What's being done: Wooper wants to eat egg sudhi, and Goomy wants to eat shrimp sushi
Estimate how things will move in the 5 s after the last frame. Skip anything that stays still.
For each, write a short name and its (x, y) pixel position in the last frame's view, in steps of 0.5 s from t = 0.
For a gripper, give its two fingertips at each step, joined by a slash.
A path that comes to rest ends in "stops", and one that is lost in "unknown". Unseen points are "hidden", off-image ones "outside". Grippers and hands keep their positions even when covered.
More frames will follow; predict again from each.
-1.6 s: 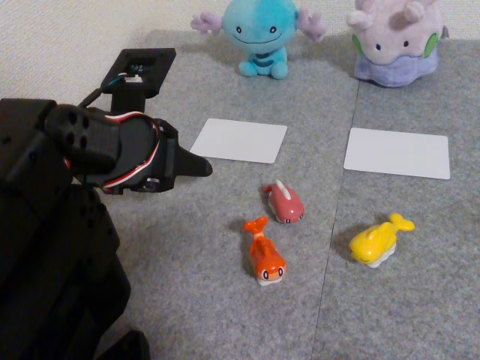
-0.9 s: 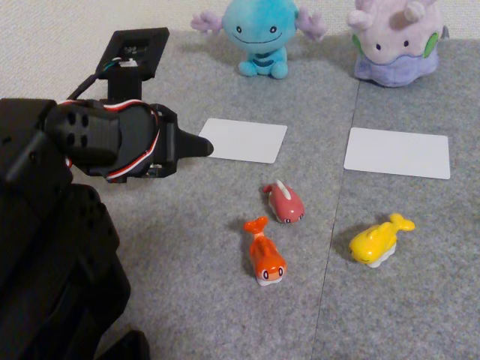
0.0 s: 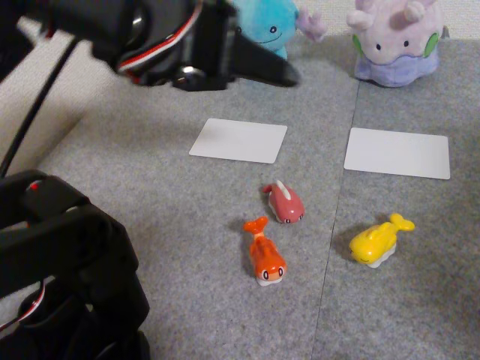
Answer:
yellow fish-shaped sushi toy: (379, 241) (379, 241) (379, 241) (379, 241) (379, 241) (379, 241) (375, 241) (363, 241) (331, 197) (260, 93) (211, 56)
gripper: (229, 80)/(263, 80) (305, 148)/(343, 157) (327, 231)/(364, 247) (344, 235)/(381, 251) (340, 256)/(373, 273) (352, 250)/(386, 266) (362, 244)/(377, 250) (362, 243)/(364, 244) (328, 231)/(330, 232) (266, 83)/(268, 84) (185, 52)/(186, 52)

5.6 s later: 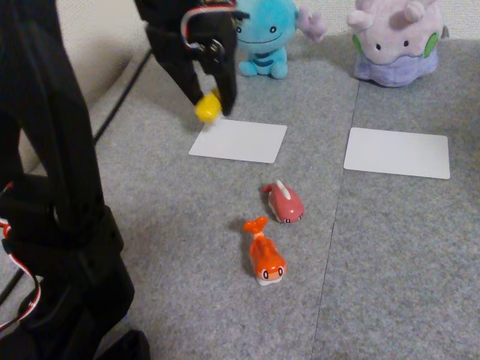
yellow fish-shaped sushi toy: (214, 104) (245, 130) (241, 133) (241, 133) (241, 133) (241, 133) (241, 133) (241, 133) hidden hidden hidden
gripper: (207, 104)/(208, 104) (243, 134)/(245, 134) (236, 142)/(237, 142) (227, 143)/(254, 144) (210, 83)/(244, 82) (161, 54)/(201, 49) (137, 119)/(182, 106) (179, 180)/(223, 161) (204, 246)/(252, 235) (231, 281)/(275, 272) (248, 288)/(277, 281)

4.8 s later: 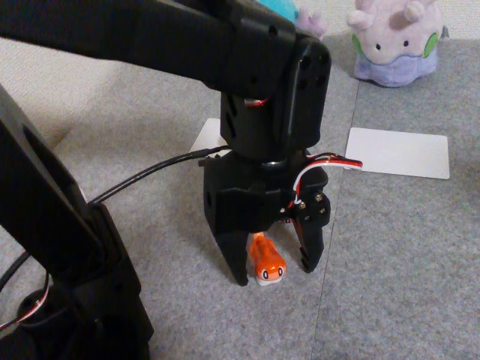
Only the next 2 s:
orange fish-shaped sushi toy: (265, 254) (264, 254) (258, 256) (250, 206) (236, 157)
gripper: (242, 290)/(283, 282) (247, 284)/(256, 282) (245, 284)/(248, 283) (244, 229)/(247, 228) (241, 144)/(244, 143)

